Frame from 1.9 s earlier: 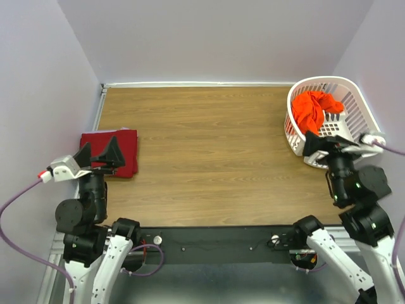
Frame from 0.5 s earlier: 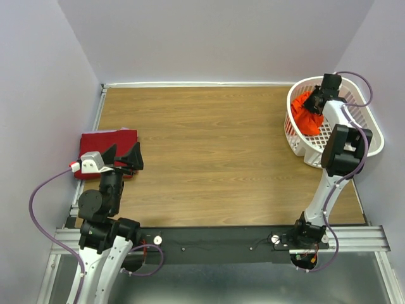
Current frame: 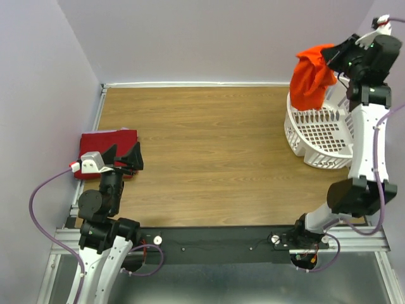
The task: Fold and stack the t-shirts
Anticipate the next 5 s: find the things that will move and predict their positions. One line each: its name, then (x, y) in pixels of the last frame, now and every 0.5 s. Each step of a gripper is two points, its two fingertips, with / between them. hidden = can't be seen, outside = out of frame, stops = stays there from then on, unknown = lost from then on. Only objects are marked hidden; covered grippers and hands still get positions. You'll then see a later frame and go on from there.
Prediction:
orange t-shirt: (311, 77) (218, 115) (208, 162) (208, 162) (208, 162) (208, 162) (211, 152) (257, 104) (223, 154) (223, 148) (238, 135)
robot's left gripper: (117, 143)/(138, 141) (119, 143)/(140, 141) (130, 142)/(150, 140) (147, 147)/(164, 146) (155, 145)/(172, 144) (151, 143)/(169, 143) (151, 144)/(169, 143) (148, 141)/(166, 140) (142, 139)/(161, 138) (155, 142)/(172, 142) (184, 153)/(200, 156)
robot's right gripper: (322, 51)/(322, 51) (236, 77)/(236, 77) (247, 140)/(257, 140) (233, 164)/(244, 161) (227, 161)/(237, 157) (224, 157)/(227, 155) (244, 113)/(244, 113) (246, 63)/(246, 63) (187, 150)/(187, 150) (240, 109)/(240, 109) (239, 101)/(239, 101)

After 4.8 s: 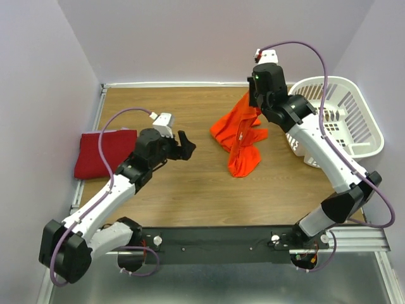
orange t-shirt: (240, 134) (236, 135) (228, 141) (227, 139) (226, 138) (216, 140) (208, 142) (205, 143) (203, 144) (202, 138) (201, 134)
robot's left gripper: (179, 142)/(195, 145) (182, 160)/(197, 161) (186, 165)/(202, 166) (200, 148)/(213, 148) (198, 142)/(207, 142) (189, 128)/(198, 128) (174, 121)/(188, 121) (174, 139)/(190, 138) (179, 168)/(185, 168) (172, 142)/(182, 140) (159, 156)/(176, 151)
robot's right gripper: (254, 93)/(254, 93) (207, 95)/(207, 95) (212, 119)/(223, 115) (254, 160)/(262, 160) (252, 165)/(253, 165) (217, 180)/(217, 180) (193, 191)/(196, 190) (222, 169)/(229, 168) (225, 175)/(232, 173) (227, 176)/(234, 174) (228, 175)/(235, 173)

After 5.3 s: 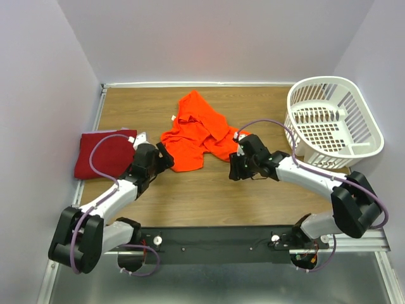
robot's left gripper: (157, 163)/(172, 157) (164, 162)/(176, 156) (169, 160)/(180, 154) (171, 147)/(181, 142) (161, 169)/(171, 166) (164, 172)/(173, 170) (169, 170)/(171, 170) (160, 161)/(160, 161) (155, 156)/(155, 156) (150, 150)/(150, 150) (147, 147)/(147, 147)
robot's right gripper: (230, 177)/(236, 175) (231, 177)/(238, 175) (231, 178)/(238, 176) (231, 178)/(238, 176) (231, 178)/(238, 176) (233, 177)/(240, 175) (234, 175)/(241, 172) (236, 173)/(244, 170) (224, 169)/(235, 165) (226, 172)/(226, 172) (278, 65)/(283, 66)

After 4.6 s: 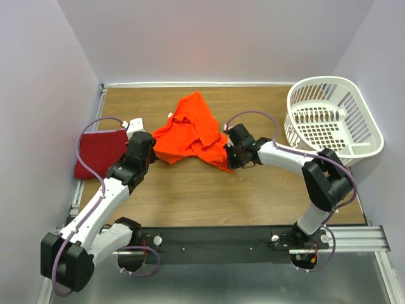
orange t-shirt: (194, 133) (200, 128) (203, 126) (203, 126) (204, 129) (204, 133) (205, 136) (205, 136) (205, 136) (209, 122) (192, 133)
robot's left gripper: (149, 150)/(149, 150) (147, 147)/(147, 147) (146, 147)/(146, 147) (145, 147)/(145, 147) (143, 146)/(143, 146) (135, 145)/(135, 145) (136, 146)/(136, 146) (137, 146)/(137, 146) (137, 146)/(137, 146) (134, 104)/(134, 104) (79, 43)/(79, 43)
robot's right gripper: (229, 166)/(229, 166) (273, 62)/(284, 64) (247, 129)/(256, 129) (240, 123)/(249, 125) (239, 128)/(247, 130) (250, 149)/(259, 151) (253, 149)/(259, 151) (252, 150)/(257, 152) (255, 150)/(255, 150) (260, 105)/(260, 105) (309, 52)/(309, 52)

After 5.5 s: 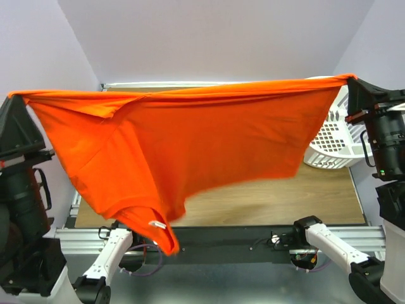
orange t-shirt: (176, 143) (199, 172) (207, 173) (207, 170) (208, 174) (209, 175) stops
robot's left gripper: (12, 91)/(12, 91) (133, 101)/(133, 101) (150, 105)/(150, 105) (152, 107)/(152, 107) (146, 124)/(146, 124) (149, 147)/(149, 147) (152, 155)/(152, 155) (153, 164)/(153, 164) (156, 169)/(156, 169) (158, 164)/(158, 164) (160, 160)/(160, 160)
robot's right gripper: (351, 76)/(351, 76) (286, 111)/(286, 111) (271, 125)/(271, 125) (271, 114)/(271, 114) (275, 120)/(275, 120) (276, 132)/(276, 132) (276, 133)/(276, 133) (277, 140)/(277, 140) (275, 144)/(279, 144) (266, 134)/(275, 134) (222, 147)/(228, 144)

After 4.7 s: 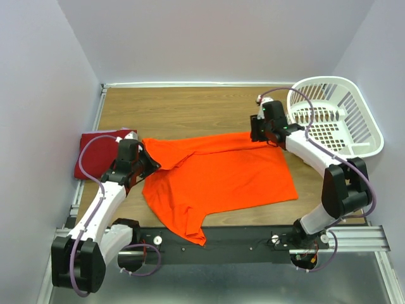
robot's left gripper: (160, 165)/(160, 165) (160, 149)/(160, 149) (161, 137)/(161, 137) (161, 140)/(161, 140) (161, 140)/(161, 140) (154, 141)/(154, 141) (154, 162)/(154, 162) (161, 173)/(161, 173) (163, 169)/(163, 169) (165, 178)/(165, 178) (162, 185)/(169, 180)
robot's right gripper: (250, 136)/(258, 135) (205, 153)/(208, 150) (183, 159)/(186, 155) (175, 164)/(178, 159) (176, 160)/(176, 160) (180, 159)/(180, 159) (186, 167)/(186, 167) (188, 171)/(188, 171) (189, 171)/(189, 171) (190, 171)/(190, 171) (194, 174)/(198, 167)

